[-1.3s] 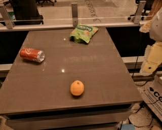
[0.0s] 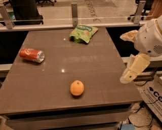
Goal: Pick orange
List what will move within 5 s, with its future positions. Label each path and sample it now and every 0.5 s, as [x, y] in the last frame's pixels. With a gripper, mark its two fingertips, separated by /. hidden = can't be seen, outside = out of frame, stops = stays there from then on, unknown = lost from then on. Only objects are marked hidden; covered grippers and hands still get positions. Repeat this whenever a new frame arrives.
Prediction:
orange: [77, 88] [77, 88] [77, 88] [77, 88] [77, 88] [77, 88] [77, 88] [78, 87] [83, 81] [87, 71] [88, 59]
robot gripper: [121, 37]/[122, 81] [107, 44]/[109, 91] [95, 52]/[98, 100] [88, 58]/[90, 105] [84, 64]/[85, 110] [80, 68]/[80, 111] [76, 72]/[74, 107] [75, 78]/[74, 98] [79, 74]/[77, 88] [84, 64]/[81, 77] [85, 53]/[82, 65]

